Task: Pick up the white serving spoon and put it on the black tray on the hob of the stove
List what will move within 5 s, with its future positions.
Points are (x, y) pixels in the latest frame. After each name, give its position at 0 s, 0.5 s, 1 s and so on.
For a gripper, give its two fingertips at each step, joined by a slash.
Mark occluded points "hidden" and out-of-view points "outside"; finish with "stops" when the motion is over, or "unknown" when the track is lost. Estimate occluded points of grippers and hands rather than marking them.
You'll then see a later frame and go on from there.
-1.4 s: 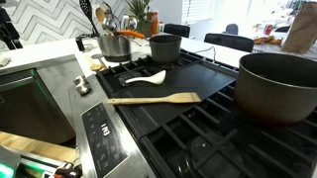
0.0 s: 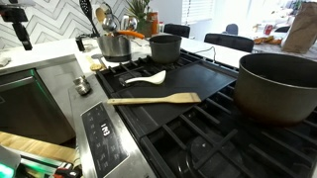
gripper: (30, 50)/(30, 49) (41, 52)/(49, 49) (50, 53)/(66, 49) (69, 51)/(87, 46) (71, 51)/(88, 46) (102, 64)/(112, 52) (121, 70)/(129, 55) (126, 71)/(134, 57) (130, 77)/(137, 64) (139, 80)/(142, 73) (139, 82)/(143, 74)

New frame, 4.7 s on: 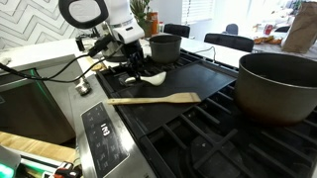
white serving spoon: (150, 79) (150, 79) (150, 79) (150, 78) (149, 73) (151, 68) (162, 71) (174, 78) (179, 82) stops
gripper: (139, 81)/(142, 74) (139, 83)/(143, 75) (140, 82)/(142, 79) (140, 81)/(142, 78) (139, 74)/(141, 71) (139, 71)/(141, 67) (152, 72)/(152, 68) (164, 82)/(164, 79) (171, 84)/(170, 79) (171, 75)/(169, 63) (153, 60)/(151, 48)

